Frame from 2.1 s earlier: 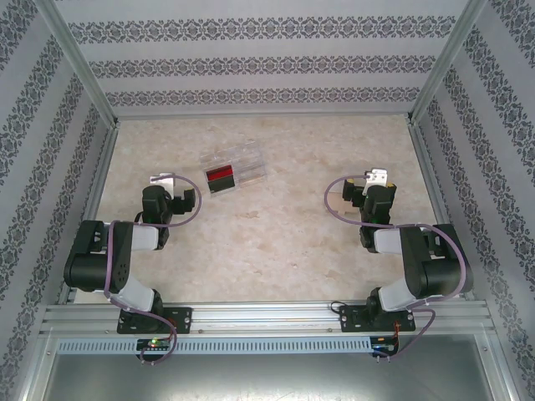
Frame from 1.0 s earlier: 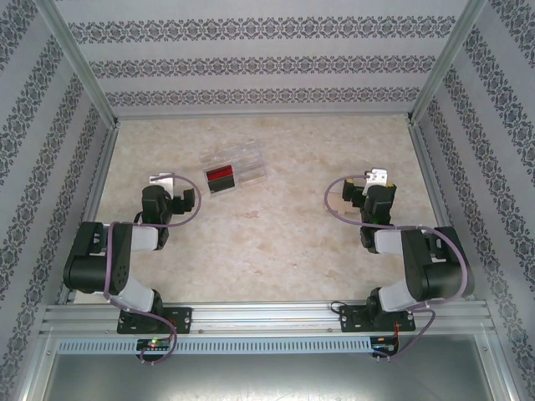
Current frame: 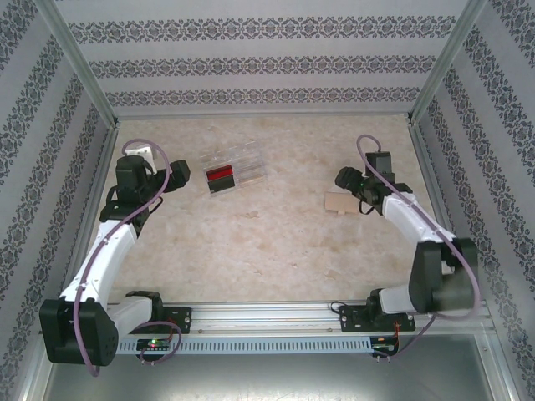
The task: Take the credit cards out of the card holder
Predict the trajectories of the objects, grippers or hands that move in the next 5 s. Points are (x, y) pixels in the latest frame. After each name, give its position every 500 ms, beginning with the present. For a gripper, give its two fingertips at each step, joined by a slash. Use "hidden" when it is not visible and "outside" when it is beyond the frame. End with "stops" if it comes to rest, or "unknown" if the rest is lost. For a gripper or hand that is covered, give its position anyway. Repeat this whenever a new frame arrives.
pink card holder: (342, 202) (341, 203) (321, 209) (294, 216) (294, 216) (294, 216) (294, 216) (294, 216) (294, 216) (293, 216) (286, 214)
robot's left gripper: (156, 170)/(184, 163) (176, 177)/(202, 172) (210, 185)/(233, 184) (255, 188)/(270, 187) (255, 172)/(272, 171) (247, 169)/(268, 169) (247, 168)/(268, 168) (251, 171)/(270, 170) (255, 187)/(273, 185) (255, 172)/(273, 170) (249, 174)/(267, 172)
robot's right gripper: (344, 178)/(363, 189) (327, 193)/(345, 202) (284, 206)/(301, 212) (294, 195)/(310, 203) (301, 201)/(317, 209) (302, 203)/(319, 211) (303, 203)/(319, 211) (302, 203)/(319, 212) (302, 207)/(319, 215) (294, 216)/(306, 222) (289, 209)/(309, 212)

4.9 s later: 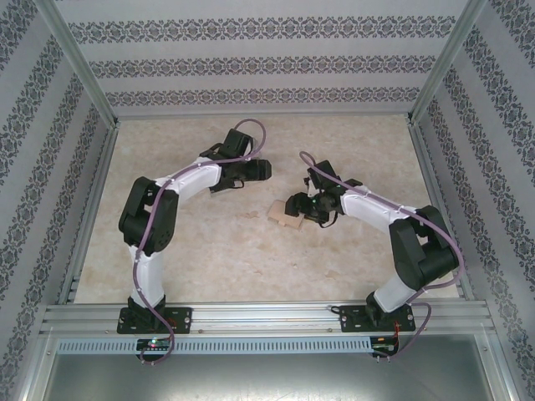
pink card holder: (286, 214) (284, 215) (278, 218) (275, 218) (275, 217) (278, 217) (279, 217) (264, 216) (242, 219) (236, 227) (230, 235)
robot's left gripper: (251, 173)/(270, 171) (242, 194)/(260, 189) (255, 222)/(267, 214) (259, 220)/(270, 212) (262, 219)/(270, 213) (266, 217)/(273, 211) (266, 217)/(273, 212) (267, 214)/(271, 212) (217, 209)/(220, 209) (224, 217)/(238, 219) (200, 204)/(228, 197)
robot's right gripper: (289, 212)/(306, 216) (286, 209)/(299, 209) (281, 216)/(290, 218) (279, 217)/(287, 219) (277, 217)/(284, 220) (274, 217)/(282, 220) (285, 216)/(293, 218) (280, 216)/(288, 218) (294, 204)/(312, 207) (300, 211)/(321, 214) (266, 222)/(284, 223)

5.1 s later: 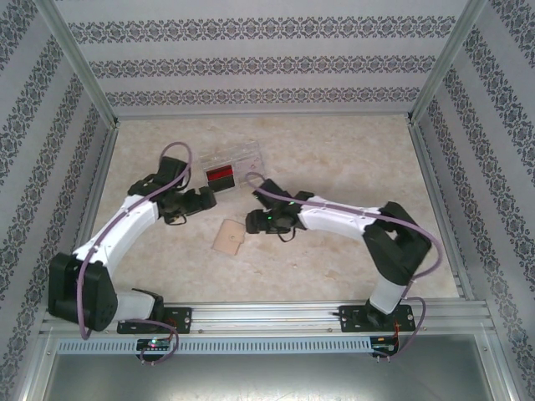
pink card holder: (229, 236) (238, 236) (259, 231) (271, 226) (271, 226) (271, 226) (271, 224) (270, 221) (269, 219) stops
robot's left gripper: (185, 212)/(212, 201) (164, 220)/(189, 203) (177, 219)/(201, 202) (231, 221)/(248, 210) (256, 227)/(264, 222) (260, 227)/(268, 221) (265, 223)/(269, 220) (267, 219)/(268, 218) (267, 216)/(268, 215) stops
robot's right gripper: (252, 226)/(270, 226) (225, 235)/(244, 230) (270, 226)/(287, 220) (280, 223)/(289, 223) (283, 224)/(289, 224) (281, 224)/(286, 225) (280, 224)/(285, 225) (277, 210)/(286, 213) (271, 213)/(280, 217) (273, 215)/(281, 219) (281, 221)/(289, 224)

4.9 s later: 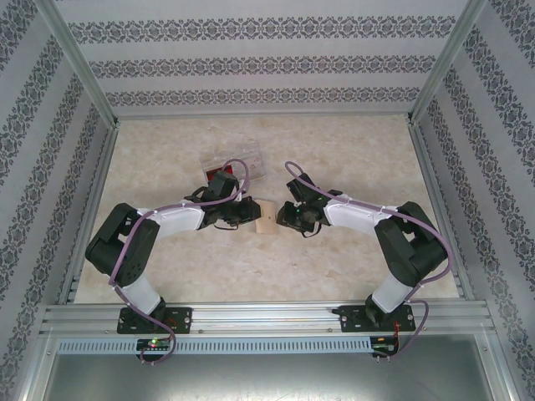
pink card holder: (267, 217) (267, 217) (266, 222) (265, 219) (258, 220) (272, 219) (277, 219) stops
robot's left gripper: (262, 214)/(264, 214) (263, 215)/(265, 215) (249, 216)/(264, 210) (219, 207)/(244, 201) (219, 208)/(244, 202) (240, 212)/(258, 207) (285, 206)/(292, 205) (292, 214)/(293, 214) (292, 217)/(293, 217) (283, 215)/(288, 214) (261, 216)/(275, 213)
robot's right gripper: (281, 221)/(289, 224) (280, 217)/(285, 218) (289, 220)/(290, 220) (276, 209)/(277, 209) (274, 206)/(275, 206) (307, 214)/(309, 214) (311, 210)/(313, 210) (311, 207)/(322, 209) (301, 219)/(303, 220) (300, 227)/(301, 228) (299, 227)/(302, 228)

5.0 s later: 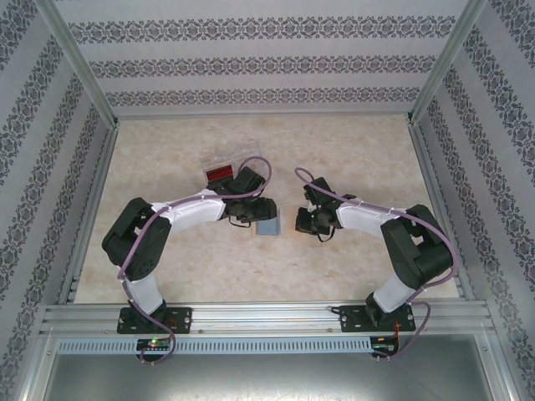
robot's left gripper: (261, 216)/(275, 213) (260, 219)/(274, 217) (262, 221)/(276, 218) (268, 223)/(280, 220) (279, 222)/(290, 219) (294, 212)/(306, 207) (298, 209)/(305, 206) (264, 204)/(278, 197) (256, 217)/(270, 211) (265, 215)/(277, 212) (264, 219)/(276, 216)

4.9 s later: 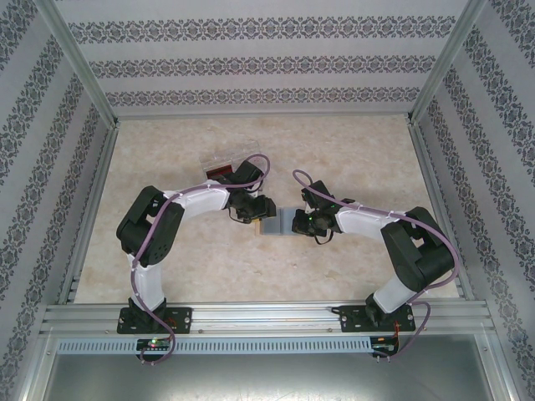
robot's left gripper: (264, 219)/(276, 216) (269, 220)/(277, 218) (278, 216)/(287, 213) (301, 214)/(309, 210) (290, 211)/(298, 208) (273, 212)/(280, 210) (280, 220)/(285, 218) (278, 221)/(282, 220) (278, 221)/(282, 220) (278, 221)/(281, 220) (257, 206)/(264, 204)
robot's right gripper: (296, 227)/(299, 228) (296, 227)/(298, 228) (297, 226)/(300, 226) (312, 216)/(317, 217) (307, 222)/(311, 223) (295, 222)/(302, 223) (300, 224)/(306, 225) (299, 220)/(305, 222) (297, 224)/(303, 226) (290, 219)/(297, 221) (277, 213)/(283, 215)

